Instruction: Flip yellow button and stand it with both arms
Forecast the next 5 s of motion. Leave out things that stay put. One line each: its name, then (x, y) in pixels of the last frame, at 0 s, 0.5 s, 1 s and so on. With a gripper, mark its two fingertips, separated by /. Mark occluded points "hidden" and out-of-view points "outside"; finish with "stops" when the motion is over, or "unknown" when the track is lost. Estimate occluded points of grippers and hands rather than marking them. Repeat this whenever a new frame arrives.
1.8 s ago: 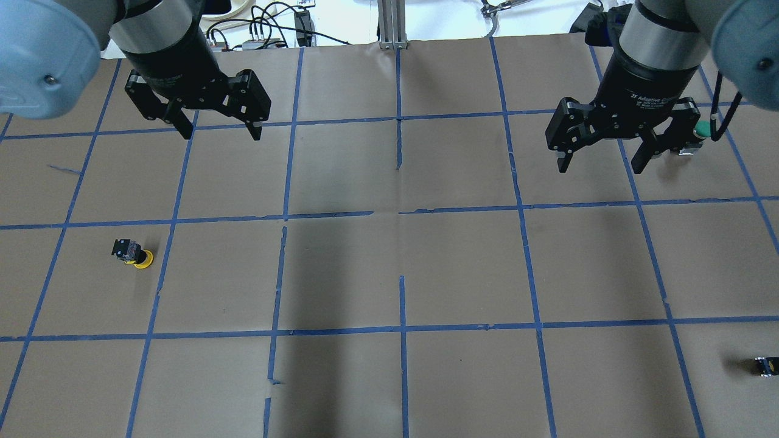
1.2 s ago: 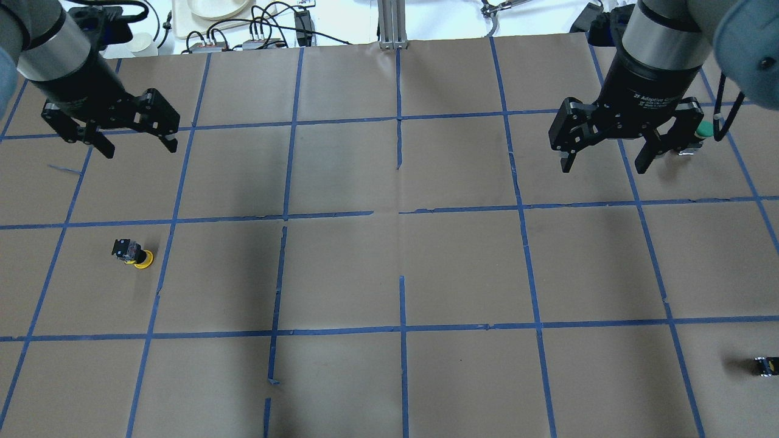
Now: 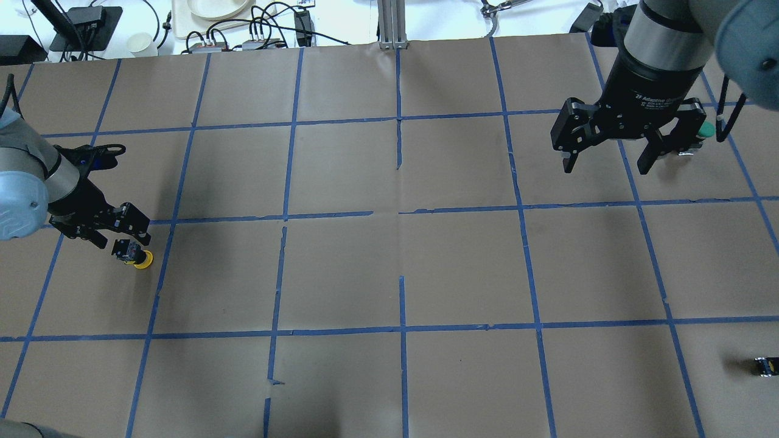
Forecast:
yellow push button: (133, 254) (133, 254) (136, 252) (160, 237) (230, 214) (291, 194) (335, 175) (365, 149) (388, 103) (404, 66) (406, 54)
robot's left gripper: (105, 244)/(146, 241) (102, 251)/(140, 249) (114, 251)/(129, 251) (139, 234)/(153, 233) (209, 214)/(221, 211) (274, 197)/(286, 192) (314, 181)/(324, 171) (345, 166)/(351, 153) (365, 120)/(362, 101) (385, 93)/(376, 69) (385, 84)/(374, 57)
robot's right gripper: (568, 167)/(636, 169) (568, 167)/(636, 169) (568, 166)/(636, 168) (560, 153)/(627, 164) (545, 143)/(605, 172) (533, 124)/(579, 172) (510, 102)/(542, 160) (502, 96)/(526, 154) (485, 79)/(502, 137) (477, 52)/(486, 111) (468, 28)/(473, 94)

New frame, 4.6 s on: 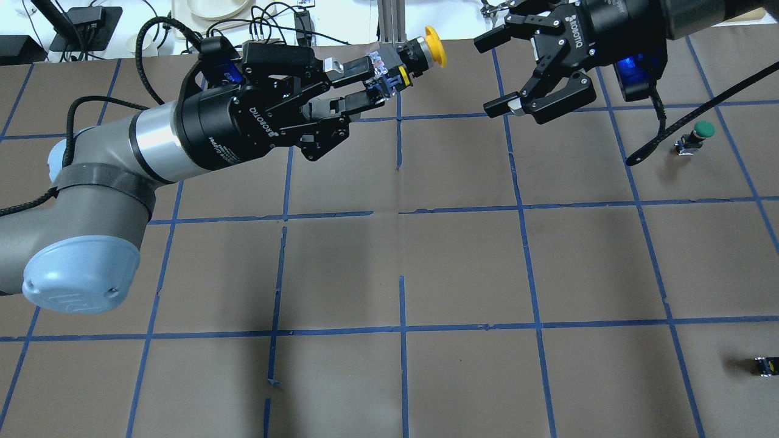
robot's left gripper: (386, 92)/(376, 67) (385, 84)/(374, 57) (385, 84)/(374, 57) (385, 84)/(374, 57) (385, 83)/(374, 56) (391, 87)/(381, 60) (393, 88)/(382, 62) (393, 88)/(382, 61) (393, 88)/(383, 61) (393, 89)/(381, 59) (390, 113)/(361, 38)
robot's right gripper: (476, 49)/(485, 109) (465, 26)/(471, 94) (443, 20)/(447, 92) (437, 13)/(439, 87) (439, 18)/(443, 91) (445, 3)/(450, 78) (434, 13)/(440, 86) (431, 20)/(436, 83) (425, 34)/(427, 67) (425, 33)/(427, 66) (432, 32)/(434, 65)

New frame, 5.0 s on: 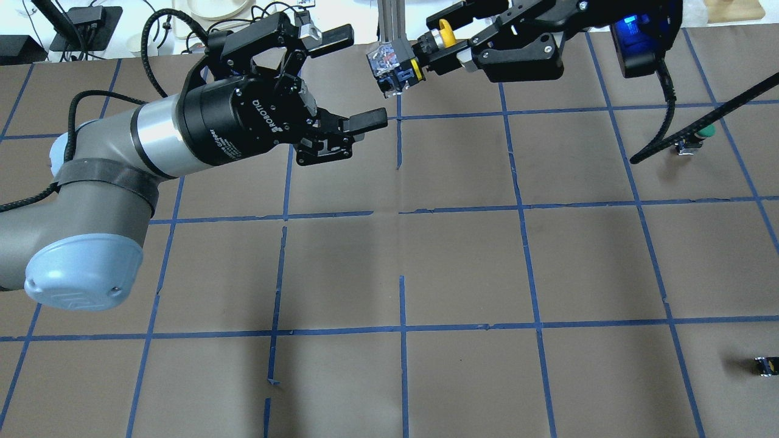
yellow push button: (411, 58) (470, 95) (574, 134) (654, 164) (697, 185) (728, 206) (727, 214) (725, 222) stops
robot's left gripper: (389, 113)/(360, 38) (385, 111)/(383, 37) (374, 114)/(411, 58) (307, 133)/(360, 100) (238, 112)/(296, 97) (219, 112)/(279, 109) (218, 128)/(277, 126) stops
robot's right gripper: (431, 32)/(433, 65) (475, 64)/(484, 96) (572, 113)/(594, 134) (641, 145)/(667, 152) (689, 176)/(712, 178) (720, 197)/(740, 197) (724, 210)/(741, 211) (719, 213)/(736, 213) (717, 215)/(734, 215) (716, 217)/(732, 218) (714, 216)/(750, 218)

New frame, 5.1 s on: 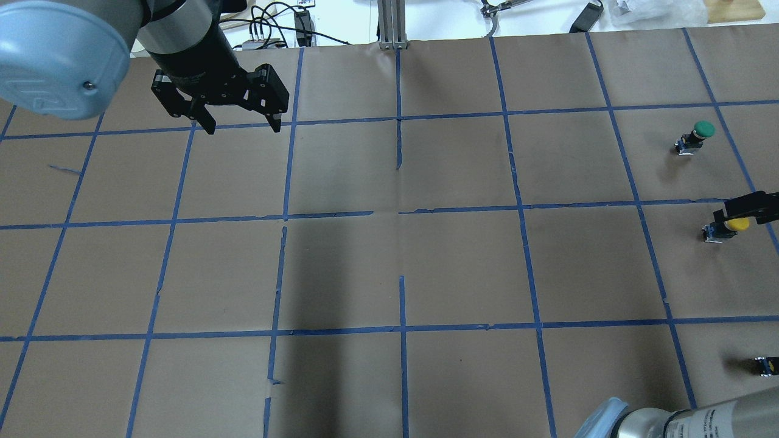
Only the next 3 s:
robot's right gripper: (716, 216)/(755, 218) (745, 201)/outside (729, 152)/outside (639, 130)/(702, 145) (574, 142)/(643, 153) (577, 156)/(649, 164) (564, 149)/(634, 157)

